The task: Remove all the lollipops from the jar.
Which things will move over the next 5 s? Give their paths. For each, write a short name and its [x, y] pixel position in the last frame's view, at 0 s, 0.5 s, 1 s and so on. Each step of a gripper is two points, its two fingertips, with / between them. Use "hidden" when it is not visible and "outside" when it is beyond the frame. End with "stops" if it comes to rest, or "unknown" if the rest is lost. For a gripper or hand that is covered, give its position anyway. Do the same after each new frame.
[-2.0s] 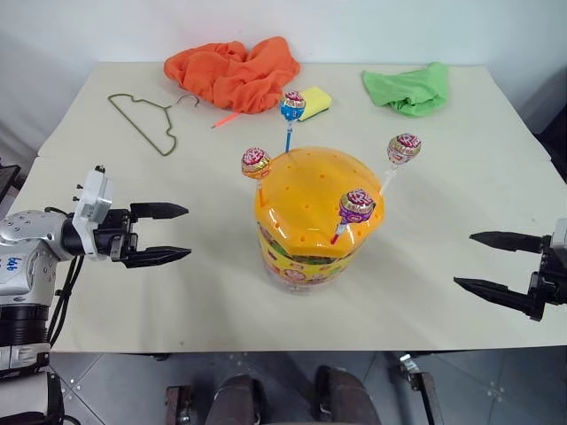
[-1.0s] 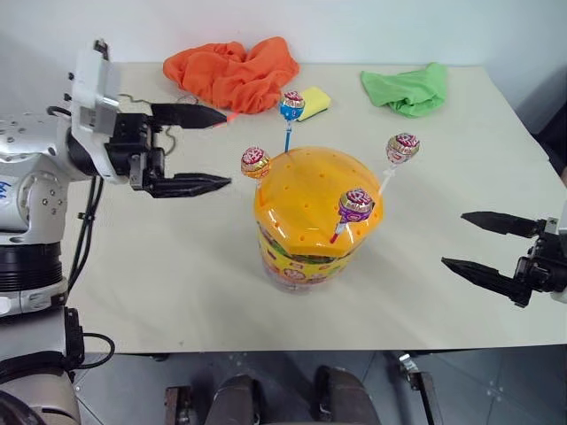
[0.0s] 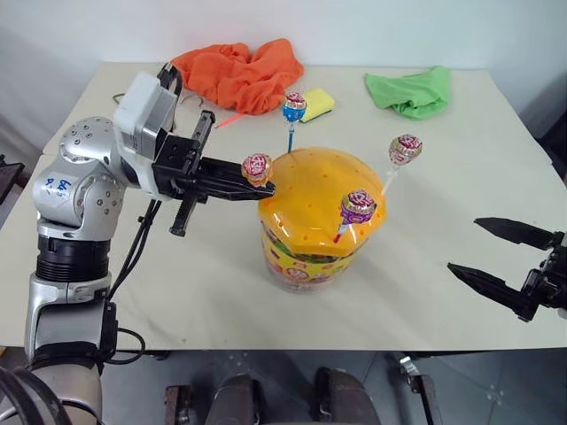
orange lollipop: [258, 176] [237, 75] [161, 177] [135, 213] [143, 218] [148, 216] [152, 214] hidden [149, 216] stops
blue lollipop: [293, 115] [299, 113] [298, 113] [304, 112] [306, 112] [312, 112] [315, 112] [315, 108] [302, 49] [204, 107] [108, 177]
pink lollipop with white stick: [402, 157] [408, 159] [404, 158] [408, 158] [412, 158] [418, 158] stops
purple lollipop: [355, 212] [353, 206] [354, 211] [360, 211] [363, 211] [368, 211] [372, 211] [371, 210] [363, 208] stops
left gripper: [274, 186]/[273, 192] [250, 87]/[250, 93] [164, 182]/[163, 187] [138, 208]/[141, 217] [155, 164]/[179, 193] [242, 115]/[256, 157] [304, 105]/[305, 153] [325, 104]/[325, 127] [316, 52]/[316, 60] [214, 109]/[212, 114] [117, 177]/[115, 182]
right gripper: [473, 220]/[447, 265] [464, 210]/[440, 252] [454, 203]/[433, 245] [447, 205]/[427, 247] [450, 207]/[429, 249] [475, 194]/[448, 244] [480, 192]/[446, 251] [497, 194]/[457, 253] [508, 192]/[467, 250] [505, 187]/[469, 243] [489, 184]/[460, 237]

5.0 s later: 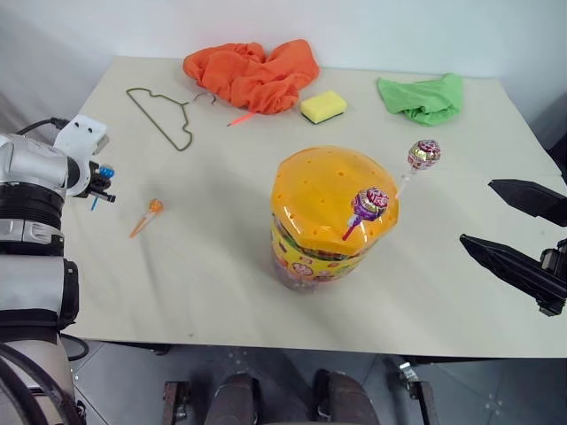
orange lollipop: [149, 215] [148, 215] [146, 216] [141, 219] stops
blue lollipop: [102, 182] [100, 199] [98, 204] [92, 208] [87, 210] [88, 209] [87, 210] [83, 211] [86, 211] [90, 209] hidden
pink lollipop with white stick: [420, 162] [420, 162] [415, 161] [410, 160] [408, 160] [497, 64] [517, 183] [489, 231] [494, 247] [500, 249] hidden
purple lollipop: [367, 209] [368, 209] [363, 208] [359, 208] [362, 204] [377, 205] [377, 205] [375, 205] [377, 205] [379, 205] [379, 198]
left gripper: [111, 182]/[109, 186] [99, 142]/[132, 172] [181, 94]/[204, 135] [197, 134]/[203, 181] [200, 155]/[198, 203] [208, 156]/[204, 205] [217, 155]/[212, 202] [221, 155]/[215, 202] [227, 154]/[219, 203] [228, 156]/[220, 205] [222, 161]/[214, 210]
right gripper: [488, 183]/[460, 236] [480, 183]/[453, 235] [460, 184]/[435, 237] [404, 169]/[389, 217] [378, 173]/[374, 186] [450, 87]/[448, 94] [499, 197]/[497, 199] [483, 228]/[471, 233] [466, 197]/[432, 225] [370, 189]/[357, 245] [336, 194]/[334, 228]

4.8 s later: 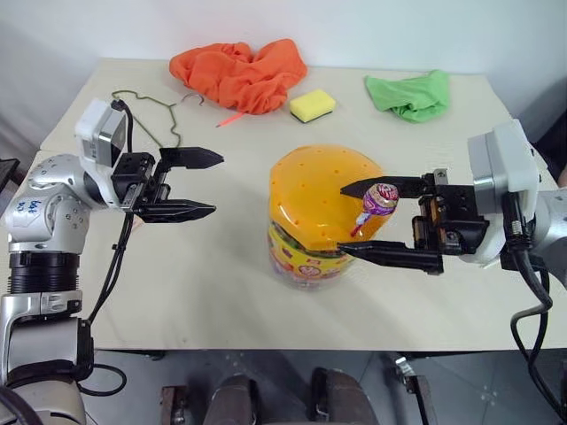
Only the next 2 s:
orange lollipop: [137, 220] [137, 220] [133, 223] [128, 225] [125, 227]
purple lollipop: [377, 205] [382, 189] [408, 196] [434, 202] [451, 206]
left gripper: [224, 159]/[216, 208] [219, 162]/[211, 212] [220, 169]/[212, 219] [221, 176]/[213, 225] [221, 181]/[216, 228]
right gripper: [340, 190]/[337, 246] [331, 197]/[331, 206] [372, 203]/[371, 209] [412, 208]/[410, 212] [439, 212]/[437, 214]

